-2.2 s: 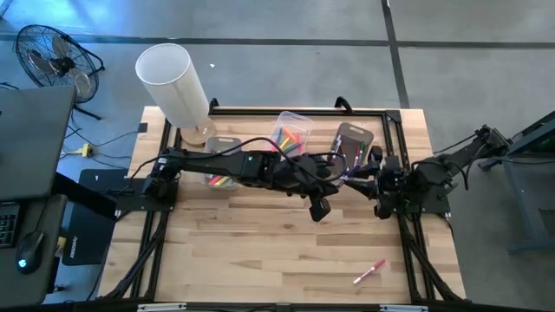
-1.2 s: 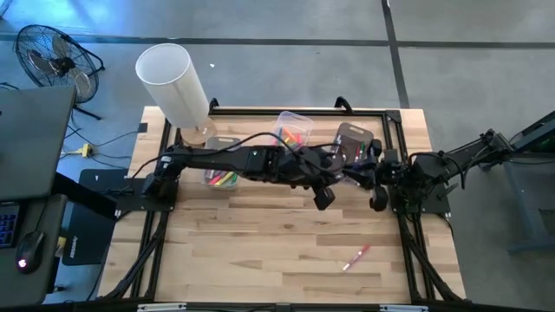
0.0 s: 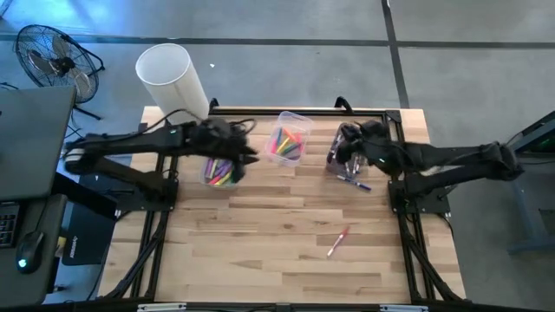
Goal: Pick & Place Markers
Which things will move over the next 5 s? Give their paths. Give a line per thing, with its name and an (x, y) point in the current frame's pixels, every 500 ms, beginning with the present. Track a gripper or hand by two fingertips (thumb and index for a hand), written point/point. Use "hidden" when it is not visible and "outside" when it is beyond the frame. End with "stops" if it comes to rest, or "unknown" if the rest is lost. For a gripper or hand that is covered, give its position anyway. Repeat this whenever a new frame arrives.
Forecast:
pink marker with red cap: (338, 242) (331, 236) (323, 231) (315, 227) (308, 224) (302, 222) (297, 220) (293, 219) (290, 218) (293, 219) (295, 219)
robot's left gripper: (261, 154)/(262, 159) (241, 155)/(242, 160) (240, 159)/(241, 164) (240, 157)/(242, 162) (240, 158)/(241, 163) (240, 158)/(242, 163) (240, 162)/(242, 166) (240, 164)/(242, 167) (240, 164)/(242, 168) (243, 168)/(246, 171) (252, 164)/(253, 169)
robot's right gripper: (341, 128)/(342, 127) (344, 142)/(347, 141) (345, 140)/(351, 138) (360, 169)/(363, 167) (371, 195)/(376, 190) (365, 192)/(369, 186) (361, 190)/(365, 185) (363, 195)/(365, 193) (361, 212)/(362, 210) (330, 199)/(330, 198) (335, 151)/(336, 151)

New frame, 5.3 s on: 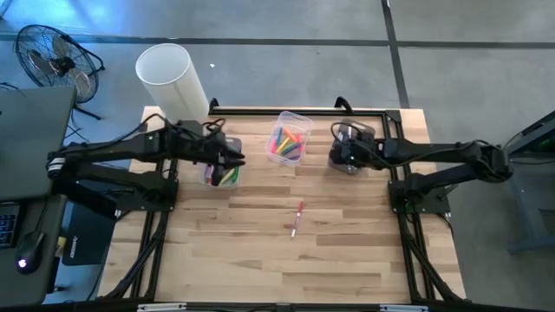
pink marker with red cap: (297, 219) (297, 219) (297, 219) (297, 219) (297, 219) (297, 219) (296, 219) (296, 220) (316, 192) (341, 156) (350, 148)
robot's left gripper: (246, 158)/(246, 163) (236, 160)/(237, 165) (235, 162)/(235, 167) stops
robot's right gripper: (345, 158)/(346, 158) (344, 157)/(349, 159) (310, 157)/(313, 156) (295, 180)/(296, 176) (297, 201)/(294, 196) (301, 213)/(296, 211) (304, 216)/(300, 213) (305, 225)/(304, 224) (304, 206)/(304, 204) (344, 139)/(346, 139) (345, 146)/(346, 146)

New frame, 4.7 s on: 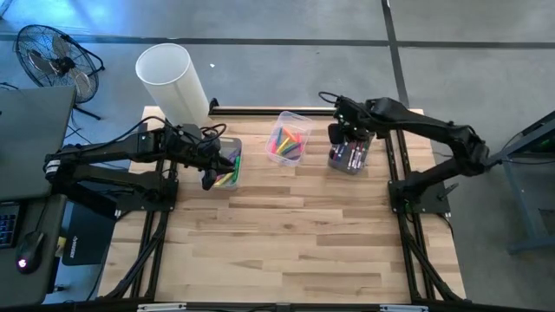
pink marker with red cap: (351, 142) (349, 152) stops
robot's left gripper: (234, 165)/(234, 170) (232, 166)/(233, 171) (229, 168)/(230, 173) (227, 154)/(229, 159) (226, 172)/(226, 172) (215, 183)/(215, 183) (219, 186)/(219, 186) stops
robot's right gripper: (348, 138)/(350, 138) (348, 149)/(350, 149) (348, 148)/(352, 148) (346, 150)/(350, 149) (343, 156)/(347, 155) (336, 157)/(340, 156) (335, 158)/(339, 156) (328, 163)/(330, 160) (314, 172)/(314, 172) (339, 182)/(339, 182) (357, 177)/(357, 177)

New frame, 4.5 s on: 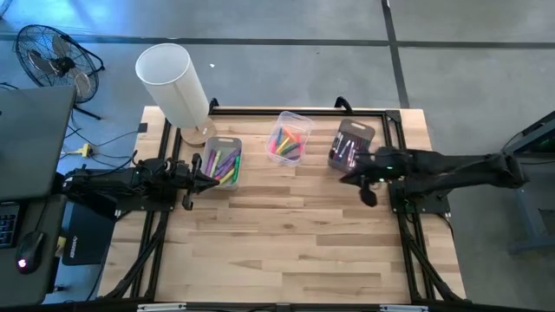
robot's right gripper: (339, 182)/(339, 182) (357, 177)/(357, 177) (352, 182)/(352, 182) (351, 184)/(351, 184) (352, 188)/(352, 188) (350, 181)/(350, 181) stops

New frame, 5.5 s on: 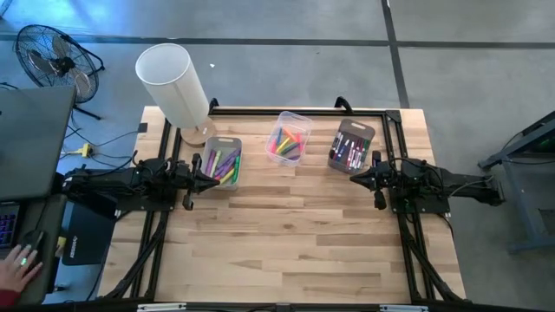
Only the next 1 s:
human hand: (2, 262)/(19, 245) (8, 248)/(22, 234) (12, 247)/(25, 235)

